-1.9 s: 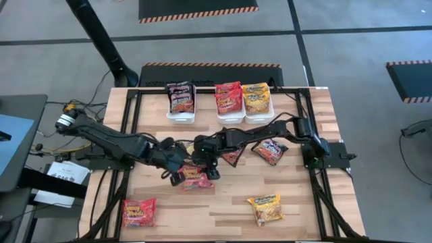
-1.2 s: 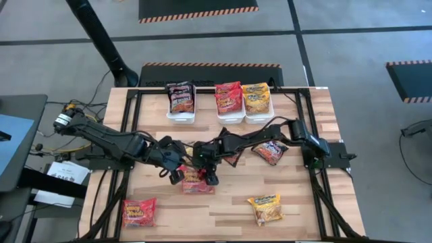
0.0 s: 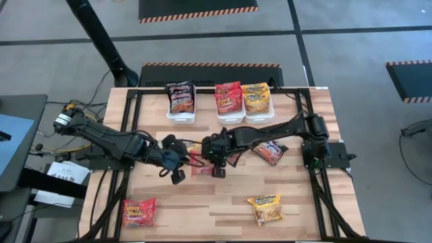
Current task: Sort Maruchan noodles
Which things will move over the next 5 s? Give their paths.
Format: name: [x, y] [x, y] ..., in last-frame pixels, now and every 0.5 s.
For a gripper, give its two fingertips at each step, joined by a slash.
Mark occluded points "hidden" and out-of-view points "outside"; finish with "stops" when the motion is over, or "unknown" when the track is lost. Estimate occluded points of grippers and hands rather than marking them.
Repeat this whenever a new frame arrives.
red noodle packet: [201, 161] [213, 133] [224, 105] [228, 96] [228, 100] [228, 104] [229, 106] stops
robot's left gripper: [186, 160]/[186, 160] [194, 149]/[194, 149] [190, 127]/[190, 127] [187, 116]/[187, 116] [186, 115]/[186, 115] [183, 118]/[183, 118] [184, 118]/[184, 118] [178, 117]/[178, 117] [162, 117]/[162, 117] stops
robot's right gripper: [209, 162]/[209, 162] [219, 131]/[219, 131] [232, 98]/[232, 97] [234, 97]/[234, 97] [229, 104]/[229, 104] [234, 105]/[234, 102] [235, 104]/[236, 97] [245, 116]/[247, 110] [249, 134]/[251, 129] [263, 139]/[265, 133] [267, 142]/[271, 138]

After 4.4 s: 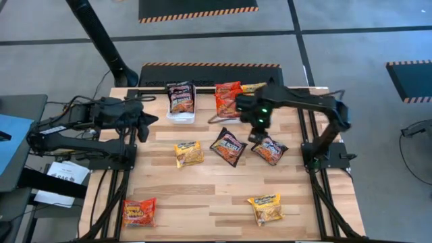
black noodle packet: [229, 146] [229, 146] [229, 146] [229, 146] [229, 148] [227, 152] [219, 152] [206, 144] [203, 140] [204, 142] [205, 144]
robot's left gripper: [158, 118]/[158, 118] [159, 118]/[159, 118] [159, 118]/[159, 118] [159, 119]/[159, 119] [158, 119]/[158, 119] [158, 117]/[158, 117] [155, 122]/[157, 125] [162, 122]/[167, 129] [181, 122]/[184, 128] [194, 127]/[196, 132] [201, 138]/[201, 142]
robot's right gripper: [258, 138]/[260, 132] [268, 143]/[272, 138] [244, 133]/[249, 128] [235, 141]/[239, 135] [232, 146]/[236, 141] [230, 150]/[230, 150] [221, 152]/[221, 152] [209, 140]/[209, 140] stops

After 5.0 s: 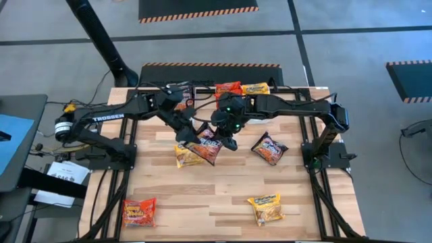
black noodle packet: [205, 144] [206, 144] [198, 130] [190, 116] [182, 102] [183, 103] [185, 103] [186, 105] [186, 107] stops
robot's left gripper: [201, 138]/[201, 142] [201, 140]/[201, 141] [200, 136]/[200, 136] [187, 109]/[187, 109] [178, 104]/[178, 104] [174, 101]/[174, 101] [179, 104]/[179, 104] [178, 105]/[179, 106] [177, 105]/[180, 107] [175, 95]/[179, 97] [188, 112]/[191, 115]
robot's right gripper: [211, 139]/[211, 139] [213, 140]/[213, 139] [214, 131]/[214, 125] [226, 111]/[227, 104] [232, 106]/[232, 99] stops

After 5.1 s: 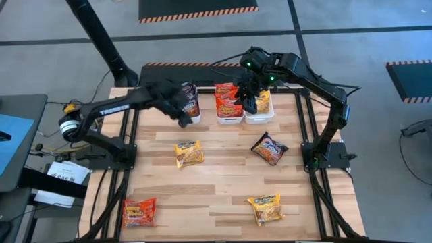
robot's left gripper: [189, 118]/[193, 121] [182, 128]/[186, 132] [173, 120]/[177, 124] [181, 130]/[184, 134] [176, 120]/[180, 124] [179, 124]/[183, 128] [176, 123]/[179, 128] [170, 129]/[173, 134] [170, 134]/[171, 140] stops
robot's right gripper: [235, 105]/[235, 97] [235, 105]/[235, 97] [235, 105]/[235, 98] [236, 106]/[236, 98] [236, 106]/[236, 98] [236, 106]/[236, 99] [245, 118]/[246, 112] [248, 146]/[249, 137] [260, 177]/[262, 167] [262, 197]/[262, 187] [265, 206]/[265, 196]

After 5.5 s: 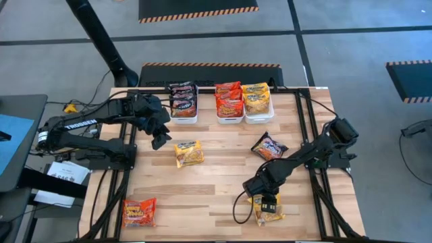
yellow noodle packet: [267, 209] [268, 210] [267, 214] [264, 210] [260, 183] [256, 144] [257, 115] [259, 102] [259, 107] stops
robot's right gripper: [269, 205]/[270, 195] [267, 206]/[268, 196] [267, 210]/[269, 202] [265, 208]/[265, 208] [257, 181]/[257, 181] [252, 143]/[252, 142] [262, 100]/[262, 100] [264, 91]/[265, 91] [262, 99]/[262, 99] [259, 103]/[259, 102] [258, 105]/[259, 101]

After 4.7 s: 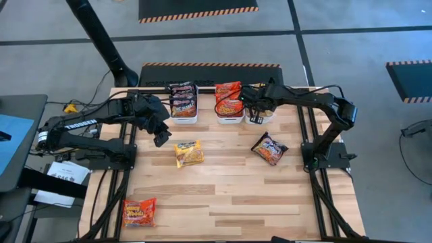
robot's left gripper: [169, 128]/[171, 134] [169, 128]/[171, 134] [168, 128]/[171, 133] [155, 146]/[156, 151] [145, 159]/[145, 164] [137, 171]/[136, 178] [139, 180]/[137, 189] [134, 195]/[132, 203] [140, 198]/[139, 207] [141, 202]/[140, 210] [142, 204]/[141, 212]
robot's right gripper: [258, 103]/[259, 101] [259, 105]/[261, 99] [250, 109]/[255, 102] [245, 122]/[251, 114] [242, 128]/[249, 120] [239, 139]/[246, 131] [236, 144]/[242, 136] [236, 149]/[241, 140] stops

